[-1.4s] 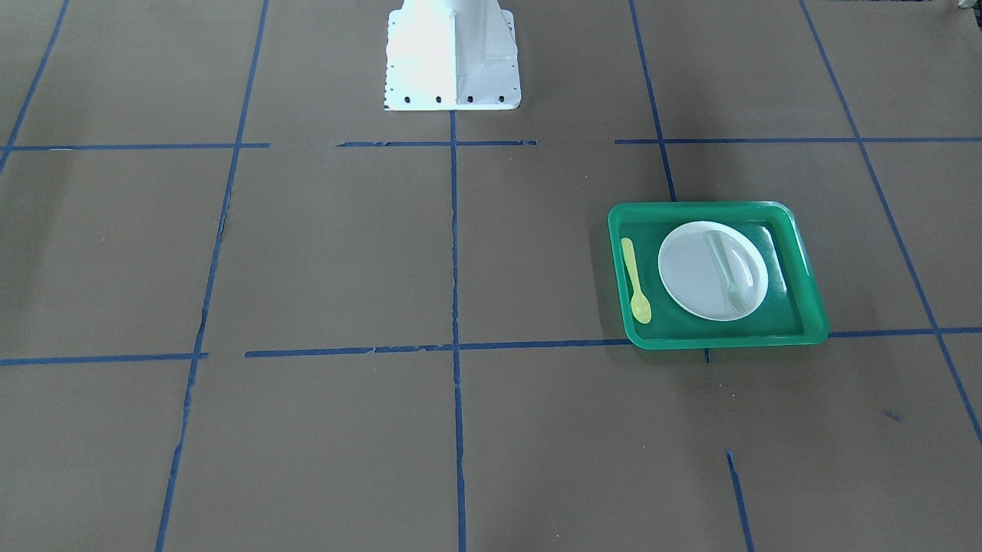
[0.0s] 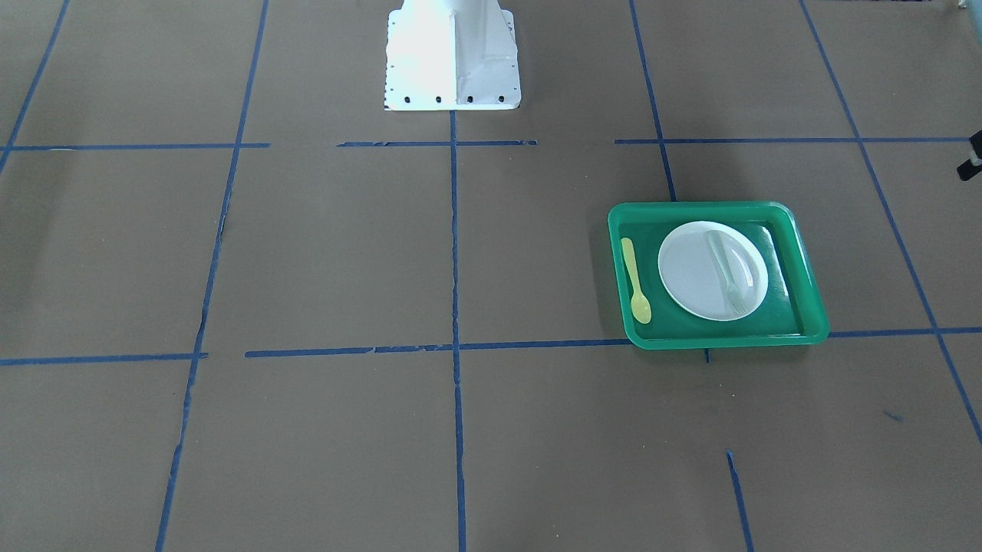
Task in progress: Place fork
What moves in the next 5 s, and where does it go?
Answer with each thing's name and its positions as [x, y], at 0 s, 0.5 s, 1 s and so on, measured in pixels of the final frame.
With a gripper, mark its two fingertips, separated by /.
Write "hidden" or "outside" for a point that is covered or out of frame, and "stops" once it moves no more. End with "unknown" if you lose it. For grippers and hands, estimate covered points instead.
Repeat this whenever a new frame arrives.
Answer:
pale plastic fork: [724, 268] [724, 268] [724, 268] [724, 268] [724, 268] [724, 268] [724, 268] [725, 270] [733, 272] [787, 276] [799, 278]
robot's left gripper: outside/[948, 182] [875, 230]/[823, 226] [783, 262]/[735, 263] [751, 264]/[705, 265] [740, 263]/[701, 263] [738, 262]/[704, 263] [734, 264]/[710, 265] [728, 264]/[713, 265] [720, 256]/[710, 256] [778, 260]/[767, 259] [806, 265]/[796, 264]

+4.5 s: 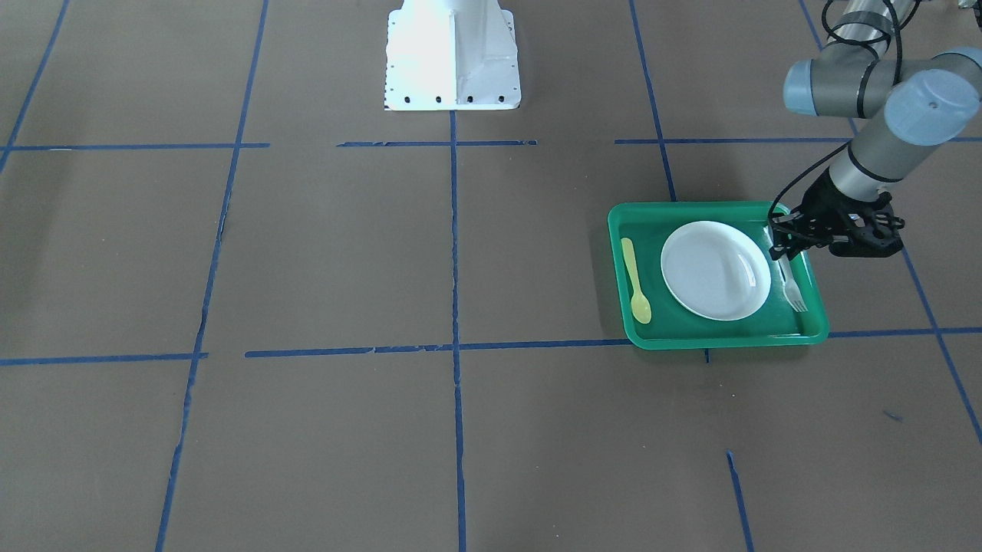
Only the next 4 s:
pale plastic fork: [787, 276] [799, 278] [810, 281] [798, 282] [787, 283] stops
robot's left gripper: [778, 260]/[767, 259] [806, 265]/[796, 264] [803, 265]/[793, 265] [799, 265]/[787, 264] [818, 259]/[770, 258] [868, 245]/[817, 244] outside/[975, 208] outside outside

